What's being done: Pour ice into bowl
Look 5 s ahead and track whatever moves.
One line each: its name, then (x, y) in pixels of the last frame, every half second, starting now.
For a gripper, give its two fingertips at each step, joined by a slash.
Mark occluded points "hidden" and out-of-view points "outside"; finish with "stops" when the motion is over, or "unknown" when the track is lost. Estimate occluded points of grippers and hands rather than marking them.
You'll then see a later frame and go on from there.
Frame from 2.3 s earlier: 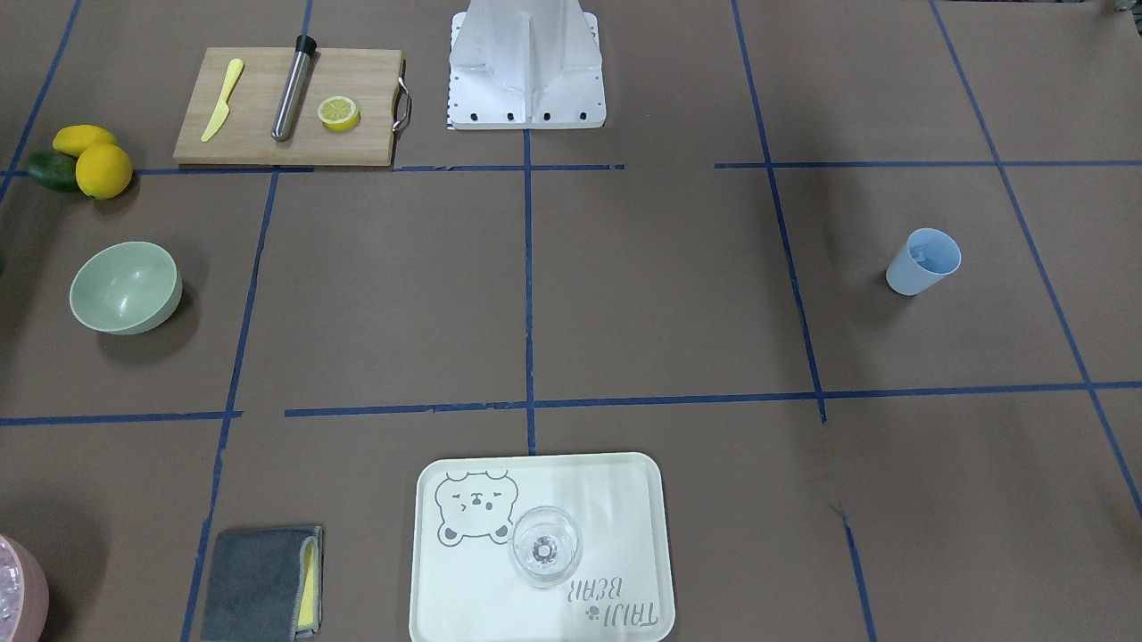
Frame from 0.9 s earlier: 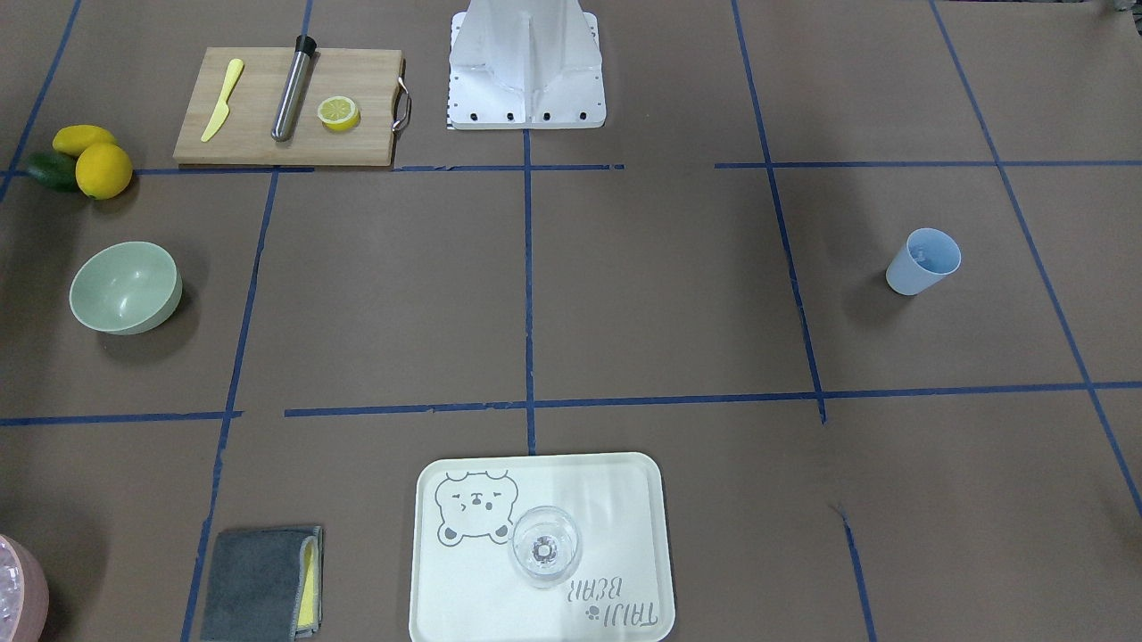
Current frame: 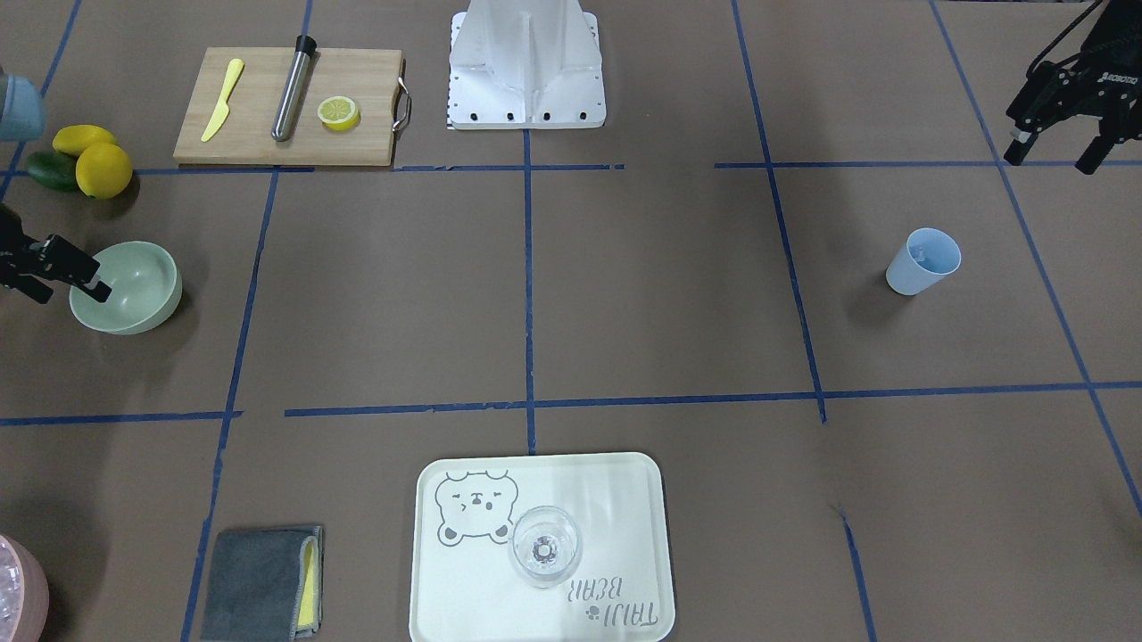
green bowl: (125, 289) (128, 289) (130, 289) (146, 282) (213, 259) (349, 243) (467, 235) (541, 246) (615, 256) (649, 270) (651, 278)
robot's left gripper: (1082, 172)/(1015, 164) (1054, 169)/(990, 160) (1039, 170)/(976, 161) (1003, 174)/(943, 165) (990, 180)/(930, 172) (983, 180)/(925, 177) (999, 186)/(941, 185) (955, 193)/(902, 193) (969, 209)/(914, 212) (960, 226)/(905, 229) (957, 242)/(901, 247)
robot's right gripper: (104, 298)/(50, 299) (103, 277)/(50, 277) (117, 284)/(73, 284) (115, 279)/(110, 279) (167, 270)/(165, 271) (291, 260)/(288, 260) (443, 224)/(440, 224) (539, 237)/(536, 237) (589, 257)/(586, 257) (603, 268)/(600, 268) (629, 271)/(599, 269)

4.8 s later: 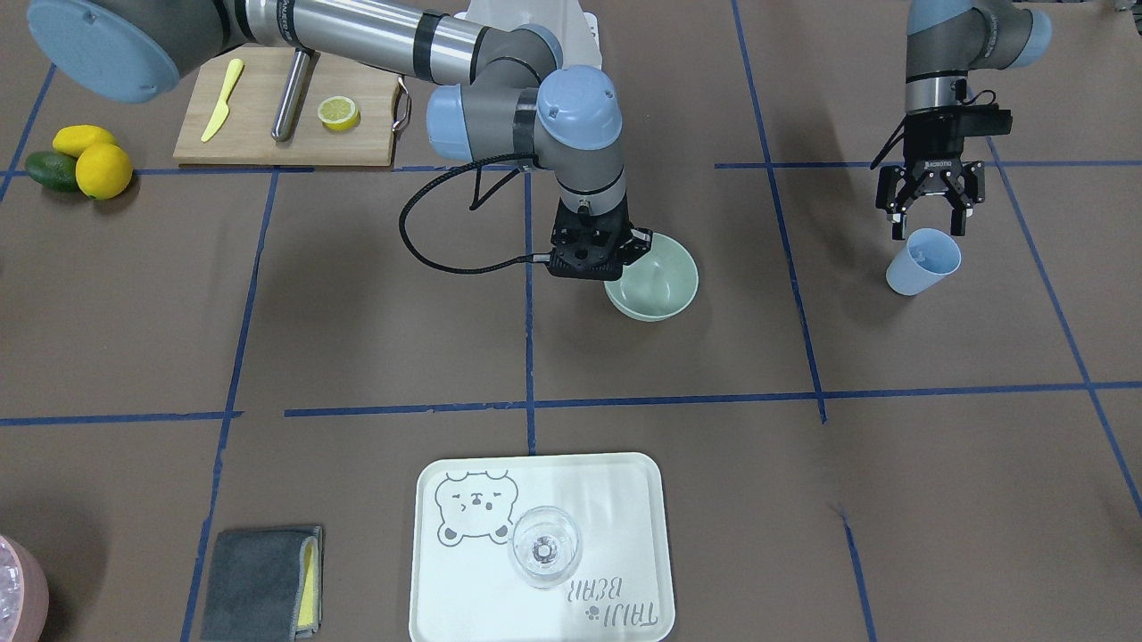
light blue cup: (923, 262) (923, 262) (923, 262) (923, 262) (923, 262) (922, 262) (921, 262) (903, 260) (866, 255) (829, 251) (785, 255)
ice cubes: hidden hidden hidden hidden hidden hidden hidden hidden hidden (823, 250) (787, 255)
robot's left gripper: (956, 236)/(901, 240) (951, 250)/(896, 256) (948, 257)/(893, 263) (938, 262)/(886, 267) (937, 264)/(886, 269) (936, 265)/(886, 270) (936, 266)/(887, 271) (932, 269)/(892, 273) (921, 267)/(876, 268) (860, 261)/(815, 256) (800, 269)/(754, 263)
robot's right gripper: (610, 272)/(601, 272) (648, 268)/(595, 264) (648, 263)/(585, 257) (620, 264)/(556, 255) (602, 265)/(538, 257) (564, 262)/(501, 255) (510, 251)/(446, 245) (466, 252)/(401, 248) (431, 255)/(366, 251) (409, 252)/(344, 250) (405, 253)/(341, 250)

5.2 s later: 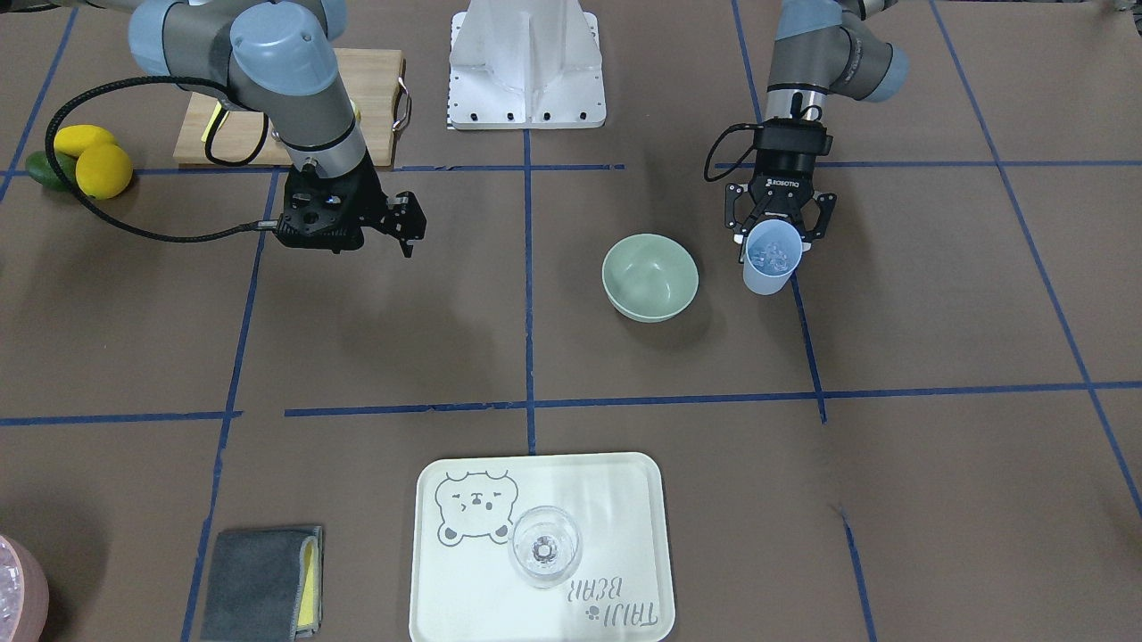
light blue cup: (771, 257) (793, 255) (789, 256) (771, 259) (758, 265) (755, 264) (754, 262) (746, 259) stops
ice cubes: (773, 257) (794, 253) hidden hidden hidden hidden hidden hidden hidden hidden (646, 291)
robot's left gripper: (792, 270)/(746, 265) (823, 268)/(771, 271) (826, 261)/(776, 270) (794, 268)/(751, 279) (787, 268)/(755, 283) (790, 261)/(769, 280) (776, 255)/(762, 275) (755, 253)/(749, 272) (750, 249)/(752, 268) (755, 245)/(762, 266) (756, 243)/(764, 265)
robot's right gripper: (405, 253)/(341, 250) (405, 254)/(340, 251) (408, 253)/(343, 251) (411, 253)/(346, 251) (413, 253)/(348, 251) (415, 252)/(350, 251) (417, 250)/(352, 249) (417, 250)/(353, 248) (418, 249)/(353, 247) (421, 243)/(356, 241) (424, 238)/(360, 236)

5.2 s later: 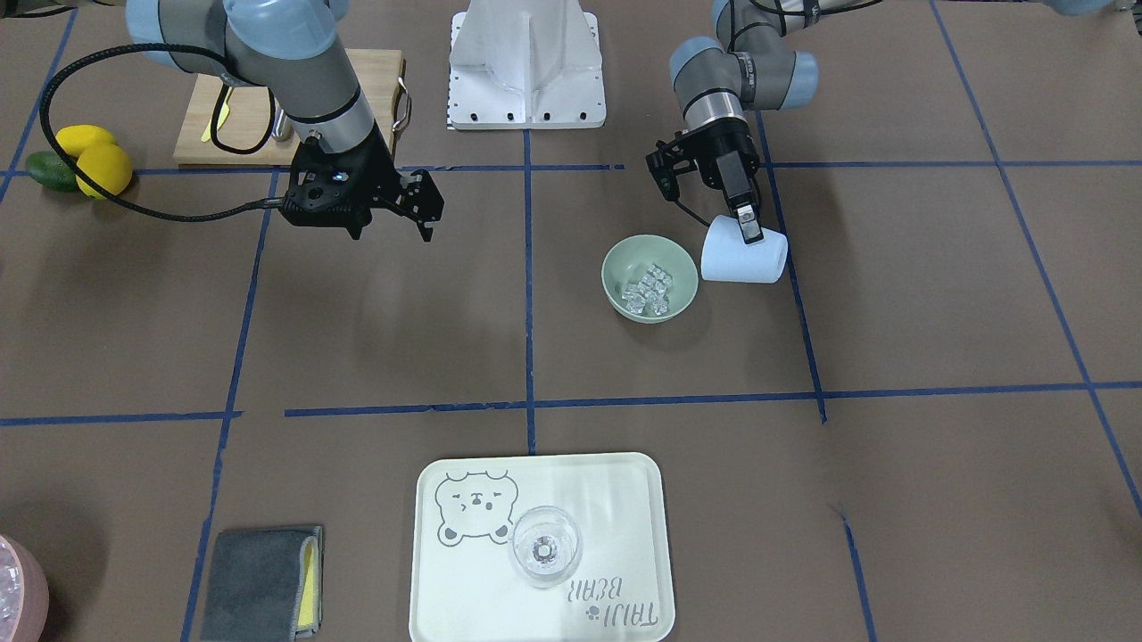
light blue cup: (742, 251) (732, 241) (723, 231) (723, 225) (742, 219) (836, 219) (868, 224) (887, 230) (916, 240) (944, 251) (958, 261)
robot's left gripper: (756, 243)/(764, 264) (757, 231)/(761, 255) (735, 229)/(735, 247) (725, 231)/(710, 238) (763, 233)/(728, 233) (865, 232)/(818, 231) (907, 241)/(858, 235) (897, 243)/(851, 232) (930, 254)/(886, 246) (956, 264)/(914, 260) (966, 270)/(927, 268)

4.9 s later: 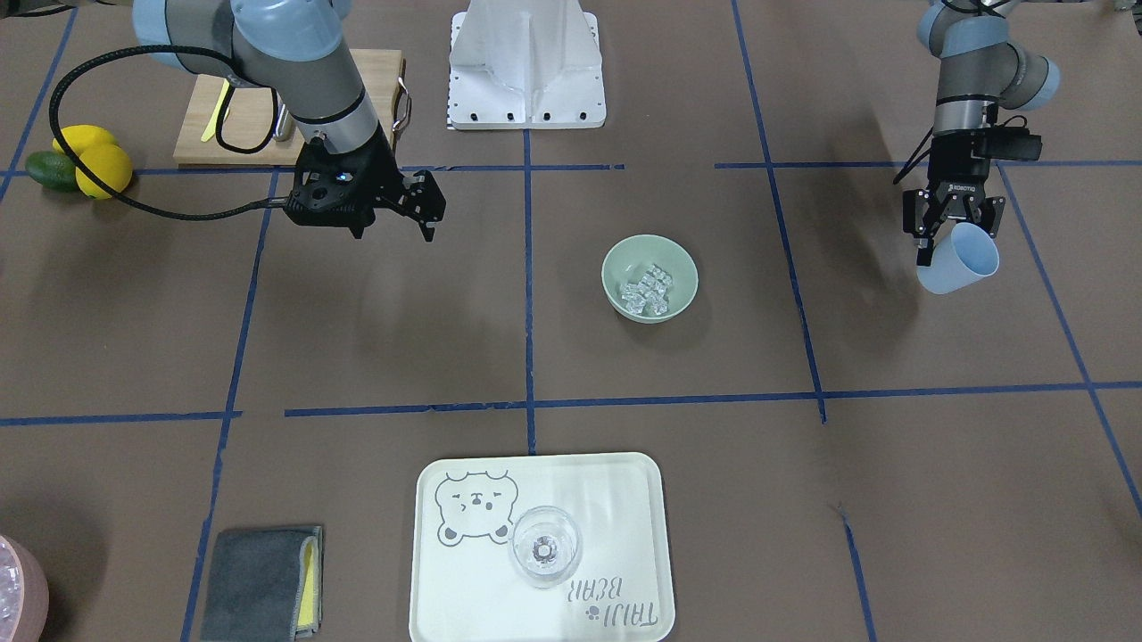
light blue cup: (958, 259) (956, 268) (952, 276) stops
robot's left gripper: (964, 269)/(925, 266) (964, 281)/(925, 280) (962, 285)/(922, 285) (960, 285)/(920, 285) (968, 280)/(912, 280) (957, 279)/(902, 278) (966, 258)/(911, 255) (967, 212)/(911, 203) (946, 182)/(891, 168) (973, 212)/(906, 202) (1016, 239)/(942, 225)
robot's right gripper: (427, 237)/(363, 235) (427, 237)/(363, 235) (427, 237)/(363, 235) (427, 236)/(363, 234) (427, 236)/(363, 234) (427, 236)/(363, 234) (427, 236)/(363, 234) (431, 236)/(367, 235) (477, 246)/(413, 246) (532, 264)/(468, 265) (604, 295)/(540, 295)

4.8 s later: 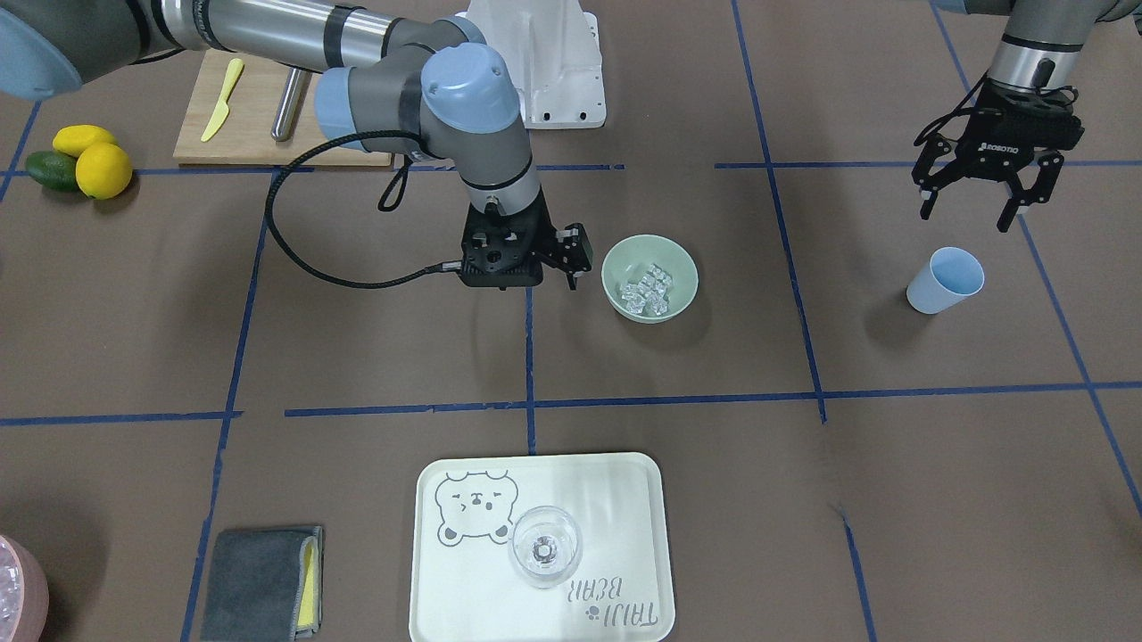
green bowl: (649, 278) (649, 278) (649, 278) (649, 278) (646, 272) (513, 271) (369, 271) (226, 271) (171, 272) (122, 273) (110, 277)
ice cubes: (646, 291) (646, 291) (646, 291) (646, 291) (643, 284) (515, 282) (379, 281) (242, 280) (189, 281) (141, 282) (133, 285)
robot's left gripper: (996, 228)/(924, 217) (1048, 246)/(968, 230) (1100, 261)/(1013, 245) (1119, 281)/(1028, 265) outside/(1051, 281) outside/(1106, 288) outside outside stops
robot's right gripper: (567, 284)/(503, 284) (635, 295)/(571, 295) (644, 284)/(586, 285) (625, 287)/(594, 287) (602, 279)/(599, 279) (529, 250)/(526, 251) (348, 261)/(345, 262) (156, 281)/(153, 282) (89, 272)/(86, 272) (71, 277)/(67, 277) (65, 282)/(61, 282)

